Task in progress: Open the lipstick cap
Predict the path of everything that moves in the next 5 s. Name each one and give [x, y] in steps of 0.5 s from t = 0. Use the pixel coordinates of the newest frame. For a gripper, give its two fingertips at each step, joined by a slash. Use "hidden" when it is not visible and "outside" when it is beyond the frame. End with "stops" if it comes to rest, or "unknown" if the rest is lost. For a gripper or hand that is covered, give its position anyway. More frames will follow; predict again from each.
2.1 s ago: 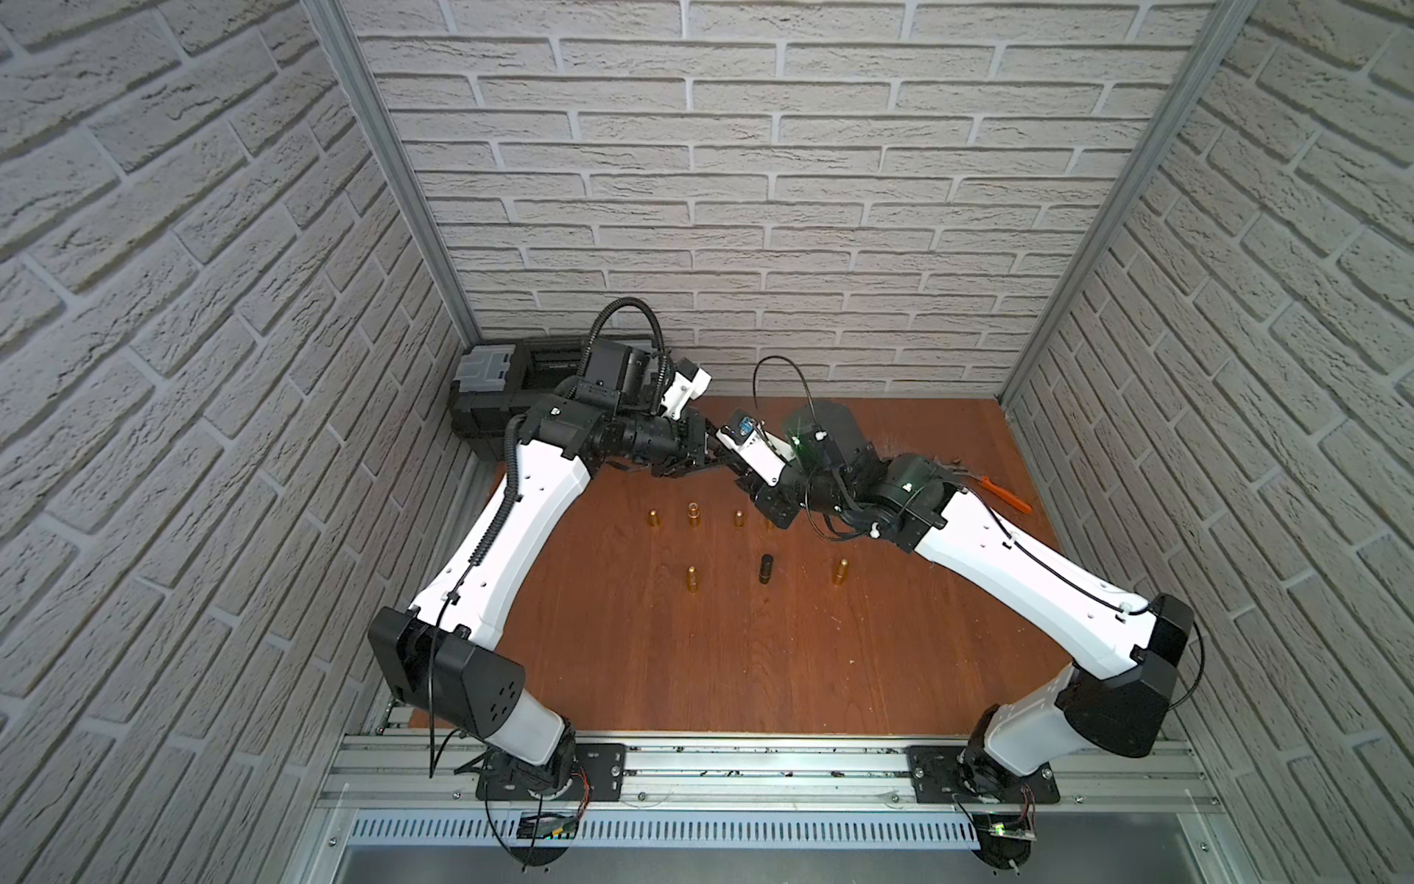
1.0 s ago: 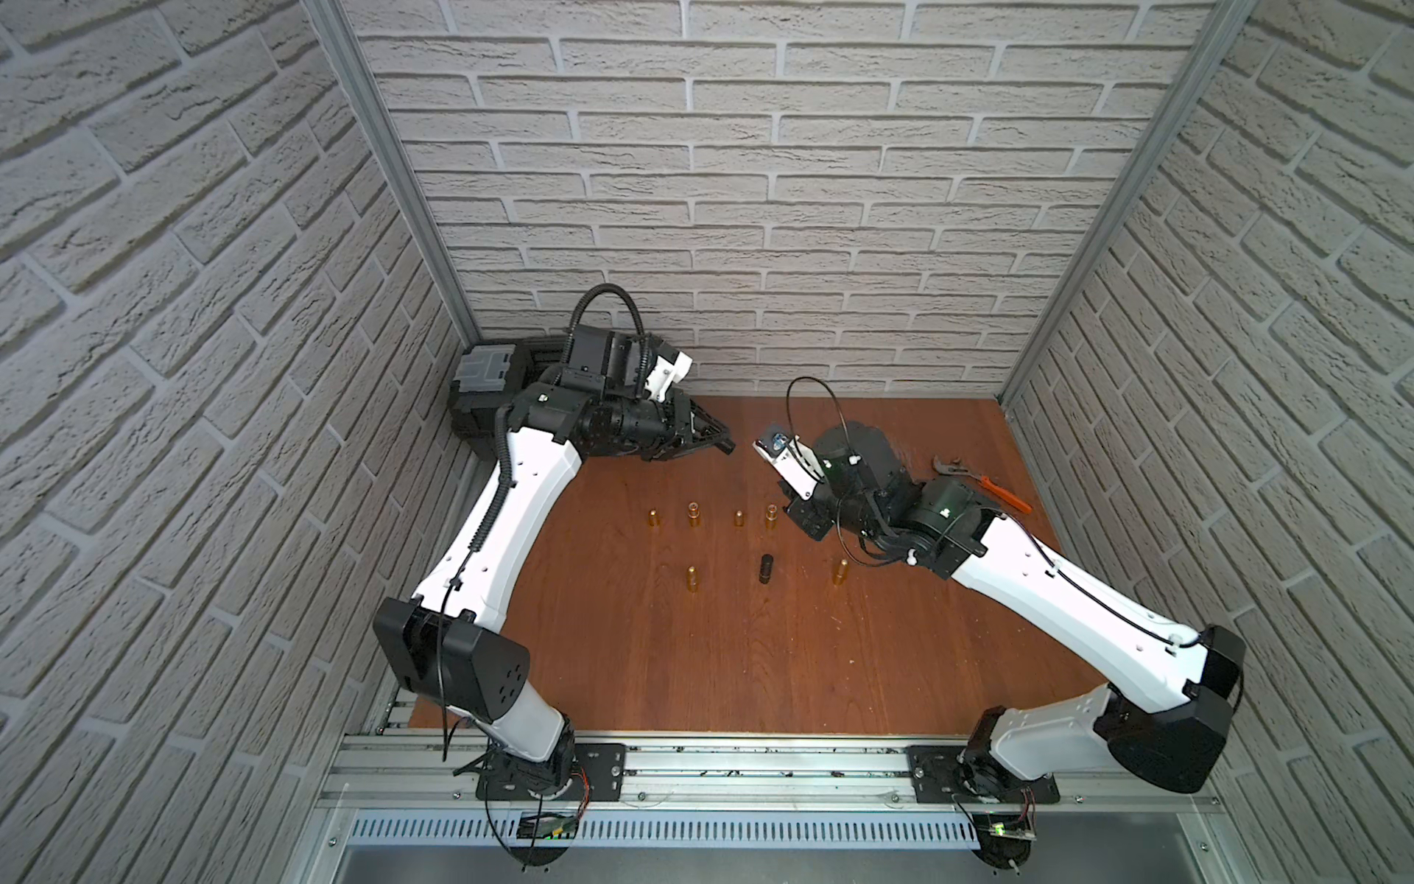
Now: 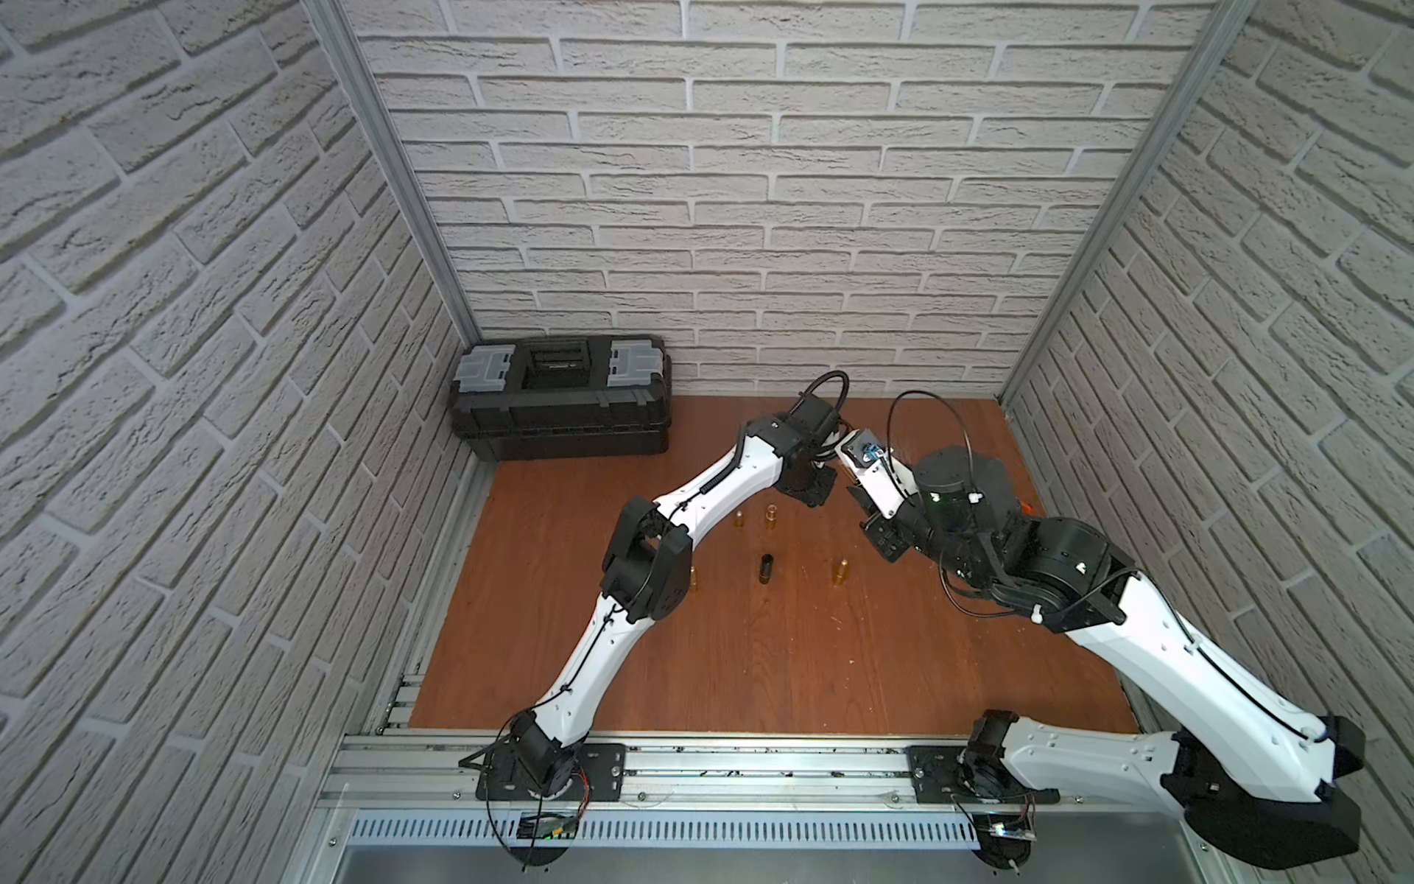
black and gold lipstick base: hidden hidden hidden hidden hidden hidden hidden [731, 451] [732, 452] [773, 467] [815, 481]
robot's left gripper: [814, 491]/[822, 495] [819, 507]/[827, 511] [819, 516]/[827, 521] [818, 514]/[829, 522] [819, 489]/[837, 497] [739, 428]/[759, 420] [740, 448]/[758, 440] [741, 463]/[755, 457] [747, 465]/[751, 463] [744, 459]/[749, 457] [791, 460]/[798, 461]
robot's right gripper: [853, 488]/[862, 479] [851, 489]/[860, 481] [849, 490]/[858, 481] [849, 490]/[858, 481] [848, 490]/[858, 482] [819, 495]/[828, 486] [760, 484]/[768, 476] [753, 482]/[760, 473] [752, 483]/[759, 474] [754, 480]/[768, 464] [833, 456]/[853, 438]

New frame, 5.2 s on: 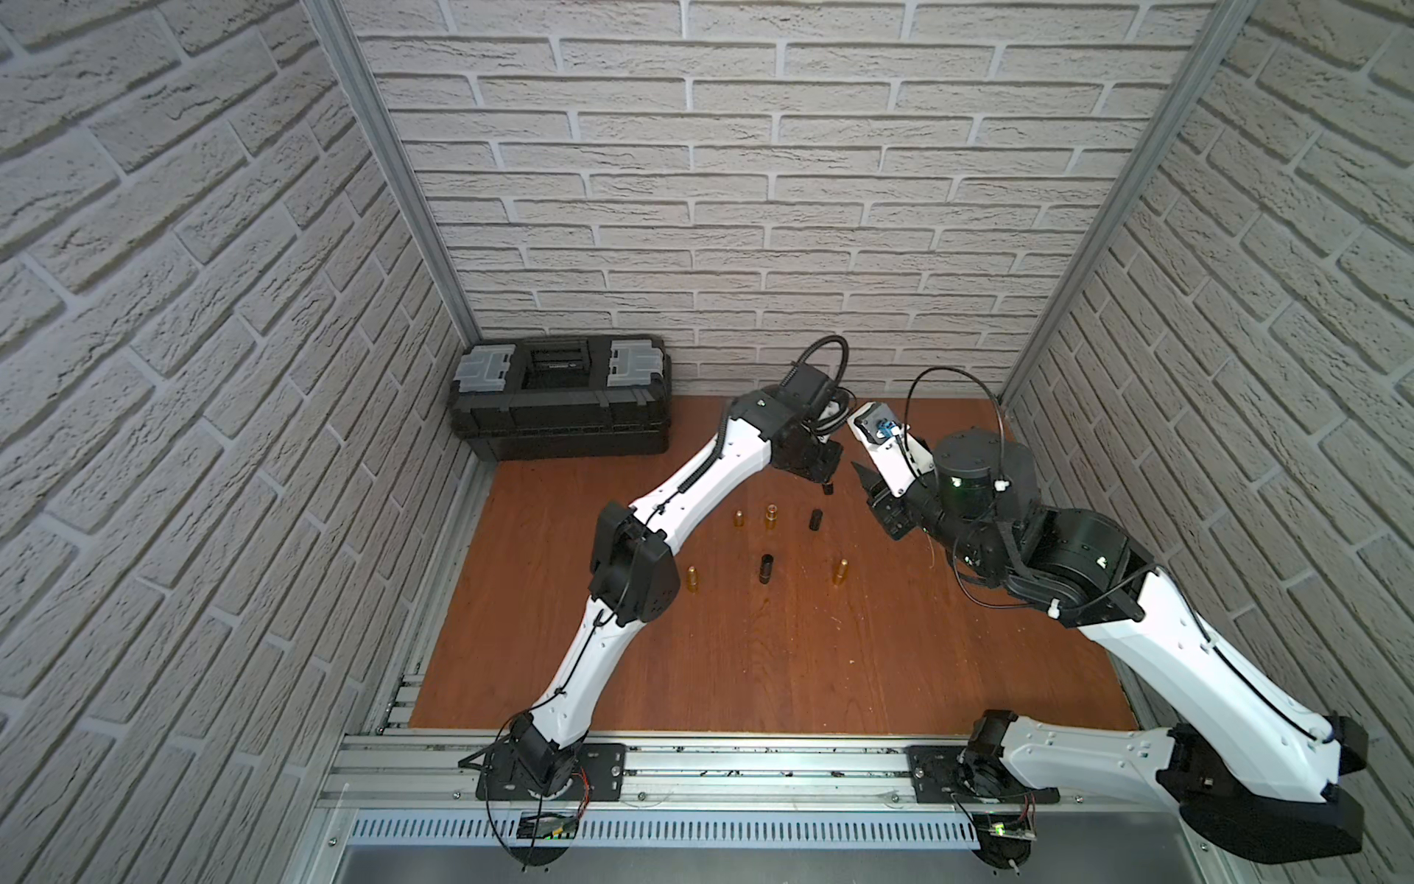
black and gold lipstick base: [828, 486] hidden hidden hidden [842, 522] [842, 522] hidden hidden hidden hidden hidden
robot's left gripper: [827, 469]/[834, 471] [843, 494]/[849, 498] [847, 507]/[852, 512] [847, 511]/[852, 515] [845, 505]/[857, 515] [825, 466]/[843, 478] [754, 468]/[779, 478] [683, 558]/[710, 567] [684, 572]/[706, 580] stops
robot's right gripper: [855, 464]/[877, 446] [867, 477]/[889, 460] [865, 486]/[887, 469] [866, 487]/[887, 471] [863, 488]/[884, 472] [840, 480]/[861, 462] [810, 481]/[829, 463] [760, 497]/[775, 480] stops

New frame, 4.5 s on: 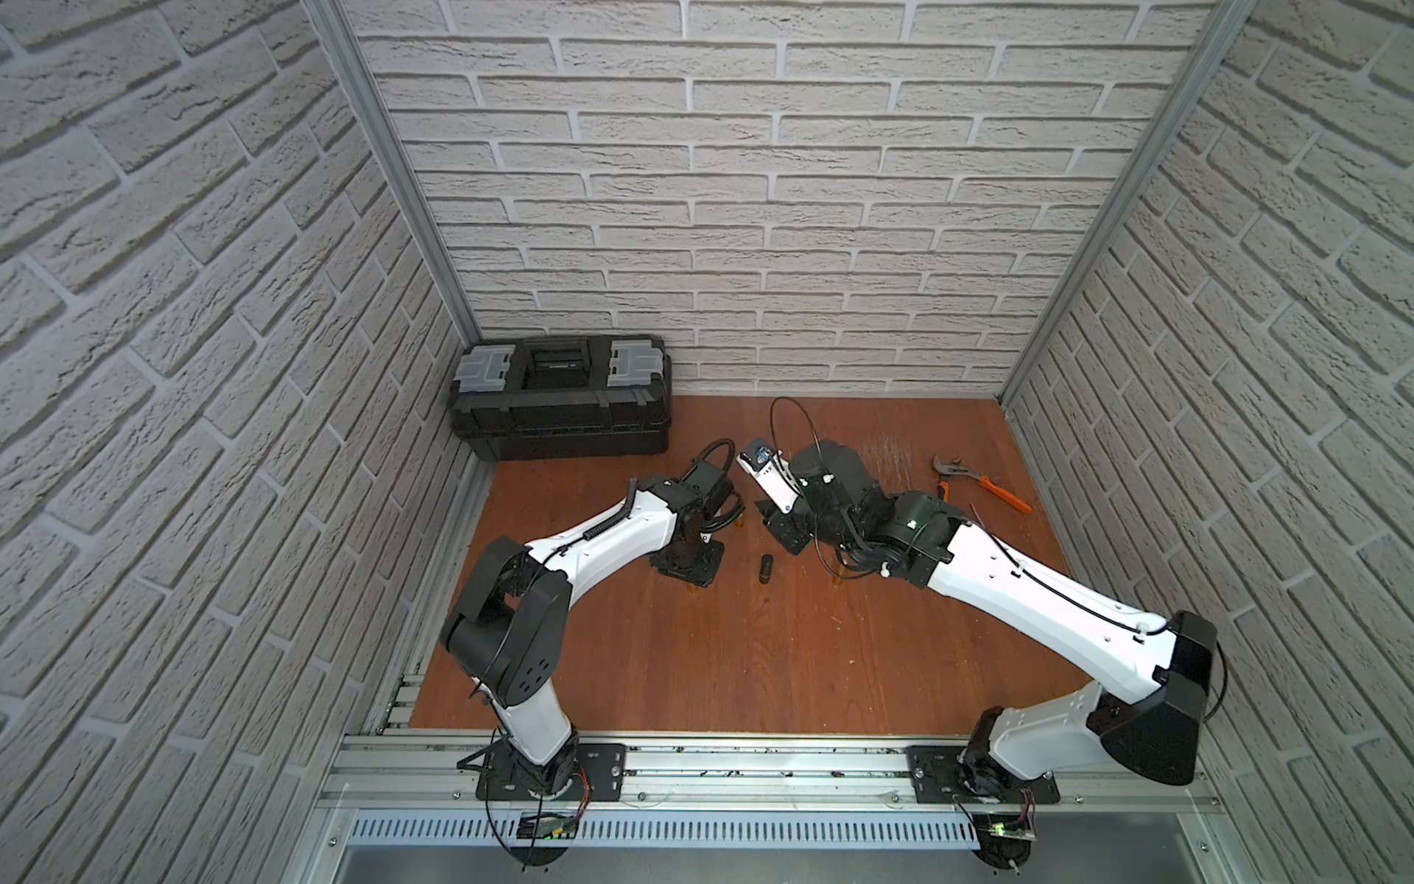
robot's left gripper: [688, 575]/[707, 581] [690, 576]/[699, 580] [675, 557]/[684, 559] [661, 511]/[668, 509] [672, 533]/[678, 529] [670, 528]/[675, 525] [644, 510]/[649, 506] [646, 591]/[654, 590] [652, 586]/[660, 586] [653, 585]/[665, 586] [643, 558]/[670, 558]
robot's right gripper: [758, 503]/[773, 487] [759, 503]/[773, 487] [756, 509]/[770, 493] [707, 547]/[717, 525] [690, 549]/[698, 530] [693, 544]/[696, 535] [712, 543]/[716, 534] [718, 533]/[723, 524] stops

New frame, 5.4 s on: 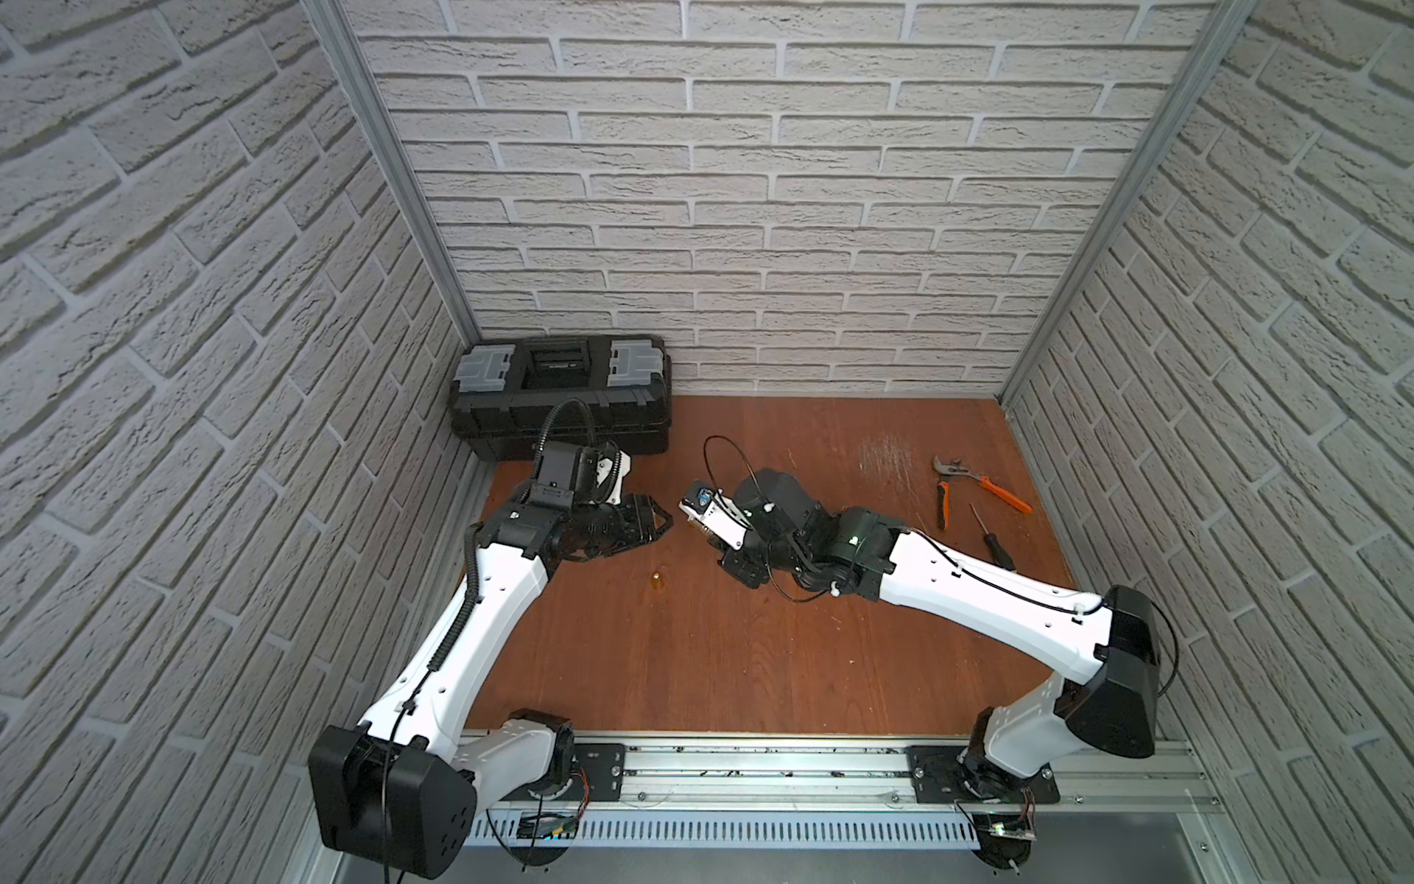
gold lipstick base: [689, 519] [678, 522] [674, 524] [675, 524] [680, 527] [678, 528] hidden hidden hidden [698, 579] [698, 579]
robot's left gripper: [647, 529]/[672, 521] [663, 527]/[682, 516] [678, 531]/[690, 525] [682, 528]/[688, 524] [681, 523]/[686, 520] [674, 526]/[681, 524] [698, 560]/[706, 562] [697, 568]/[705, 570] [693, 572]/[707, 575] [693, 550]/[719, 557] [738, 536]/[763, 545]
robot's right gripper: [712, 540]/[717, 532] [704, 545]/[709, 537] [696, 543]/[701, 535] [696, 545]/[701, 537] [694, 542]/[703, 528] [720, 526]/[733, 506] [748, 524]/[762, 506] [752, 526]/[765, 508] [752, 526]/[765, 509] [753, 526]/[766, 509] [782, 510]/[798, 492]

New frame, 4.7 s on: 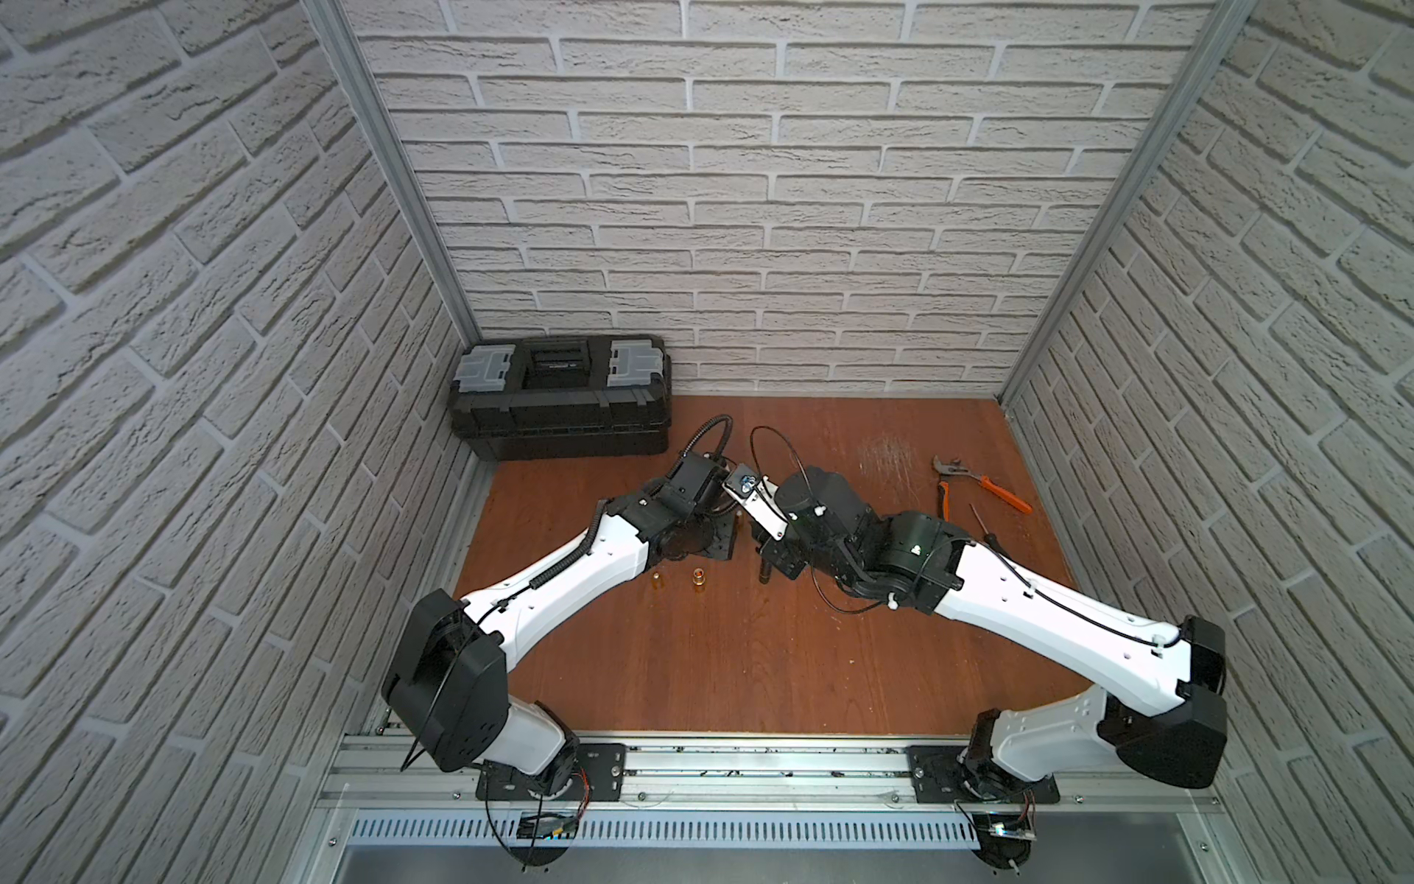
black lipstick cap: [767, 566] [767, 566] [767, 566] [767, 566] [761, 559] [736, 529] [725, 514] [727, 517] [719, 514] [710, 509] [705, 515]
black and gold lipstick base: [764, 577] [764, 577] [764, 577] [764, 577] [760, 570] [744, 538] [738, 523] [740, 526] [736, 524] [731, 520] [742, 514]
robot's left gripper: [709, 531]/[736, 538] [759, 538]/[783, 549] [762, 554]/[785, 567] [766, 557]/[778, 564] [763, 556]/[771, 561] [725, 509]/[733, 508] [731, 506]/[737, 504] [728, 514]/[734, 511] [720, 513]/[726, 511] [714, 508]/[720, 505] [690, 499]/[696, 496]
robot's right gripper: [753, 522]/[767, 504] [802, 504]/[819, 485] [801, 515]/[818, 496] [799, 518]/[815, 500] [799, 522]/[815, 504] [786, 538]/[801, 518] [744, 549]/[758, 524] [742, 536]/[755, 514] [737, 537]/[750, 516] [734, 535]/[739, 526] [758, 531]/[764, 523]

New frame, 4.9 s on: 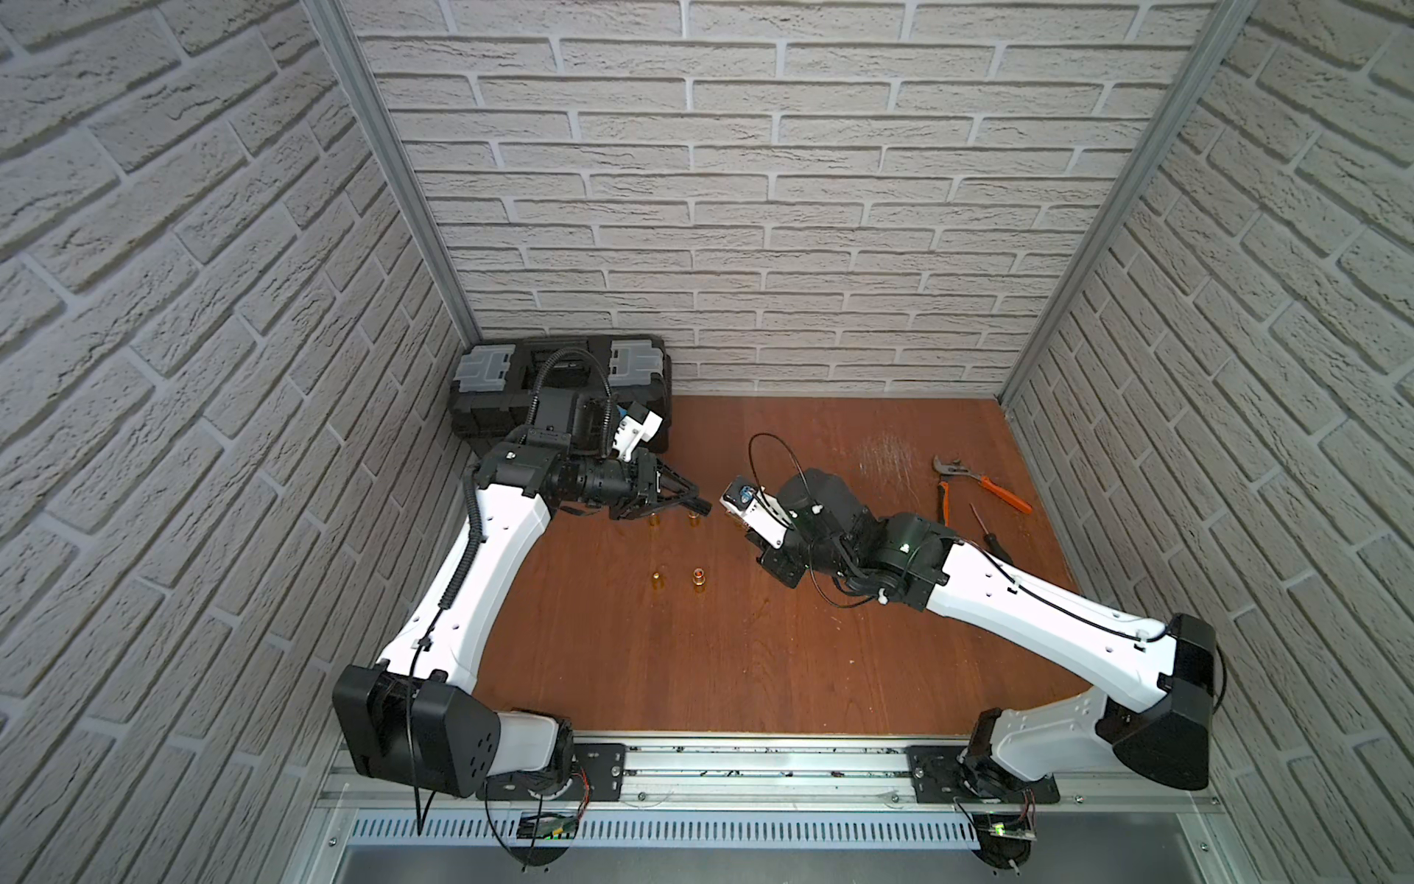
black lipstick cap: [698, 504] [727, 550] hidden hidden [738, 575] stops
black and gold lipstick base: [734, 515] [773, 510] [787, 506] [782, 508] [782, 508] [772, 514] [750, 518] [734, 519] stops
robot's left gripper: [692, 495]/[698, 492] [730, 546]/[739, 548] [743, 559]/[752, 563] [742, 563]/[750, 568] [734, 565]/[753, 575] [714, 517]/[737, 517] [710, 508]/[730, 500] [728, 528]/[743, 522] [735, 526]/[742, 524] [736, 524]/[740, 522] [727, 515]/[732, 514]
robot's right gripper: [752, 533]/[757, 524] [788, 524]/[795, 515] [802, 523]/[809, 514] [798, 525]/[804, 517] [796, 526]/[803, 518] [789, 533]/[795, 525] [763, 543]/[769, 535] [748, 542]/[754, 534] [746, 543]/[752, 535] [744, 541]/[750, 533] [755, 534]/[768, 517]

